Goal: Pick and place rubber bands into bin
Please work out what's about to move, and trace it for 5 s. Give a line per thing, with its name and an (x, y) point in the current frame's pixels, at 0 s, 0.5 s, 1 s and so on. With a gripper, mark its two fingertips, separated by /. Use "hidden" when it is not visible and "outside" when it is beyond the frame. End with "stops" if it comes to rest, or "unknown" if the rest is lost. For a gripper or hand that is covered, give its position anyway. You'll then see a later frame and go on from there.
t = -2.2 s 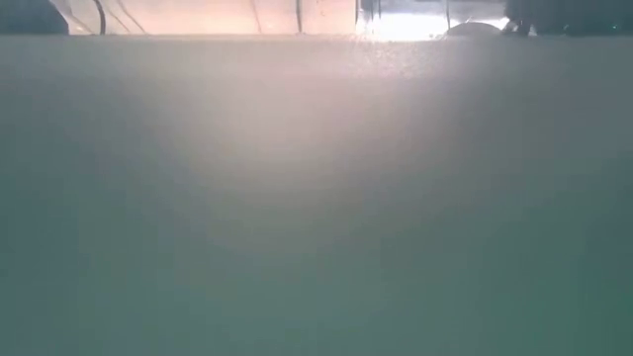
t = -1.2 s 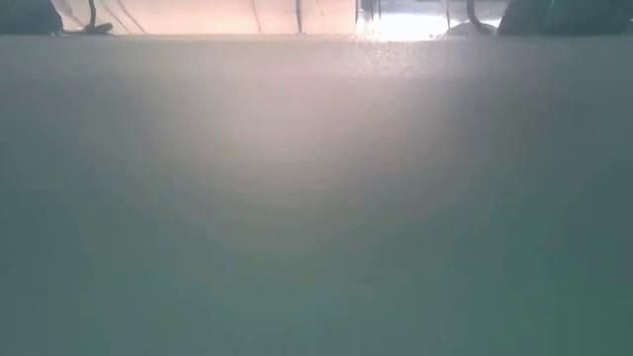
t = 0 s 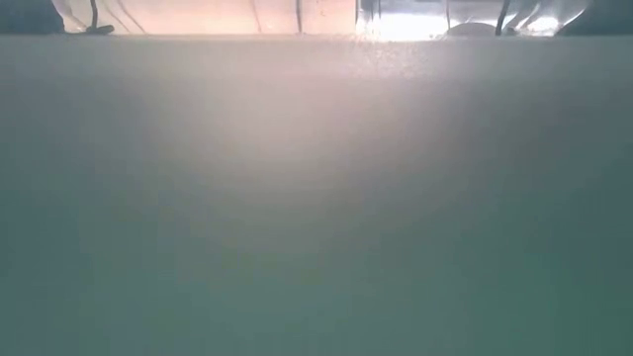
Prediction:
tan rubber band: hidden hidden hidden hidden hidden hidden (438, 143) (448, 162) (419, 182) (334, 279) (334, 279)
right gripper: outside outside outside outside outside outside (374, 93)/(389, 98) (365, 107)/(381, 112) (355, 94)/(384, 101) (331, 74)/(396, 79) outside

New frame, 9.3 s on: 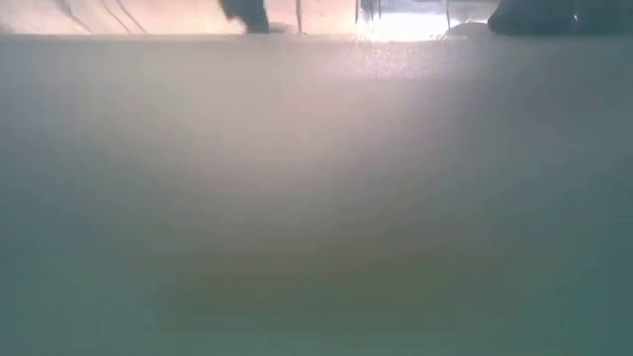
tan rubber band: hidden hidden hidden (307, 153) (326, 217) (331, 236) (323, 218) (440, 255) (470, 265) stops
left gripper: outside outside outside (302, 124)/(321, 124) (314, 211)/(333, 208) (324, 248)/(344, 244) (301, 217)/(324, 216) outside outside outside outside

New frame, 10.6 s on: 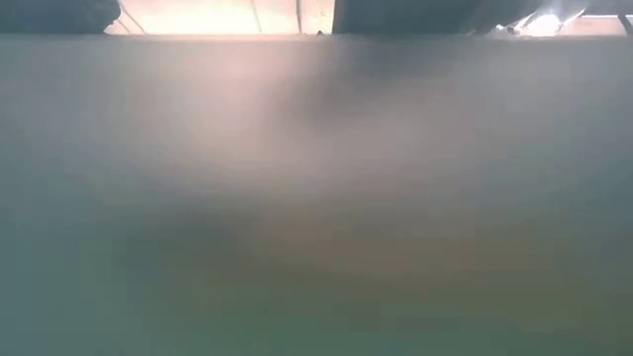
right gripper: (297, 109)/(331, 119) (321, 69)/(361, 74) outside outside outside outside outside outside outside outside outside

